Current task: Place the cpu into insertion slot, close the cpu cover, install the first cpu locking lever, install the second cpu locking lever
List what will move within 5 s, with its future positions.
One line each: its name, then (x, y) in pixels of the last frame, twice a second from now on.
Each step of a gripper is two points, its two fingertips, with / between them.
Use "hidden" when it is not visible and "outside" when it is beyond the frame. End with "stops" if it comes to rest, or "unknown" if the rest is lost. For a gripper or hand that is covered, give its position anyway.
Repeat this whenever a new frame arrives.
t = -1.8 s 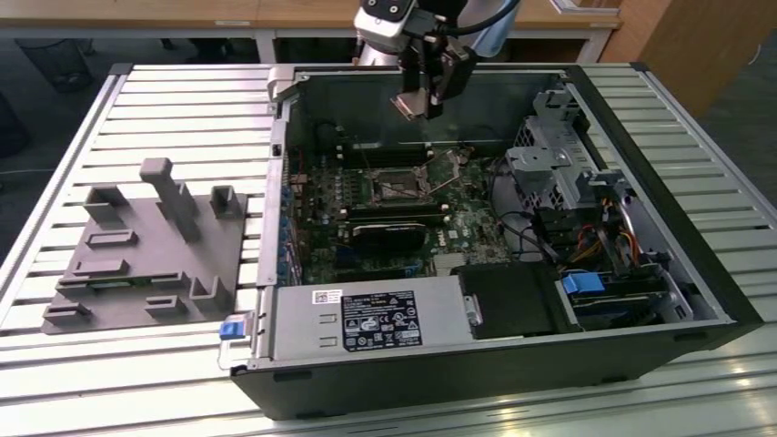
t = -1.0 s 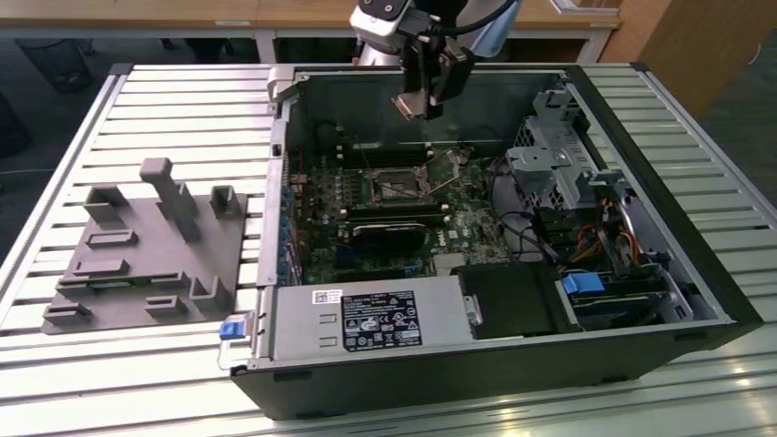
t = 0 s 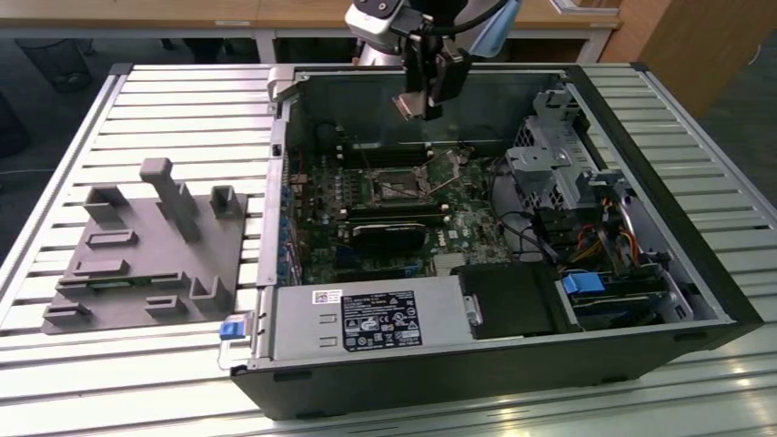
square silver cpu chip: (413, 104) (413, 105) (413, 106) (413, 107) (413, 110) (413, 117) (413, 121) (413, 125) (412, 128) stops
gripper: (433, 147)/(417, 123) (433, 147)/(418, 123) (432, 149)/(420, 124) (431, 151)/(421, 125) (430, 154)/(422, 128) (429, 159)/(422, 134) (429, 164)/(422, 139) (430, 166)/(420, 141) (430, 169)/(419, 144) (429, 173)/(419, 148) (428, 176)/(420, 151)

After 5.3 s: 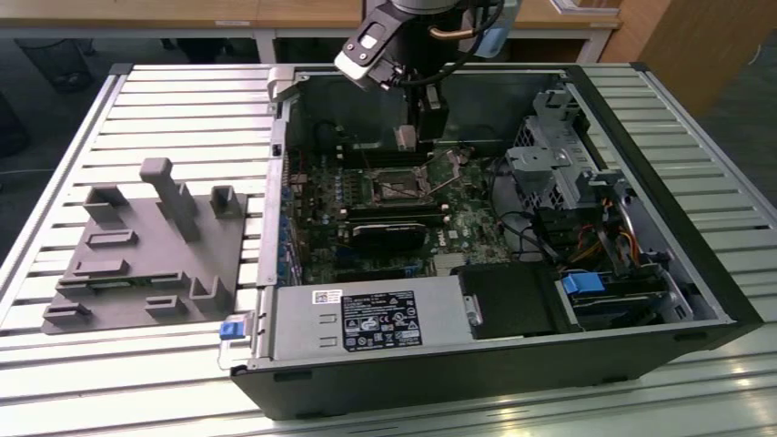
square silver cpu chip: (410, 137) (410, 140) (409, 143) (409, 145) (408, 147) (408, 150) (408, 152) (407, 155) (406, 157) stops
gripper: (428, 178)/(420, 153) (428, 181)/(420, 156) (427, 184)/(420, 159) (427, 187)/(419, 162) (427, 189)/(419, 164) (427, 190)/(419, 165) (426, 192)/(419, 167) (426, 194)/(419, 169) (426, 196)/(419, 172) stops

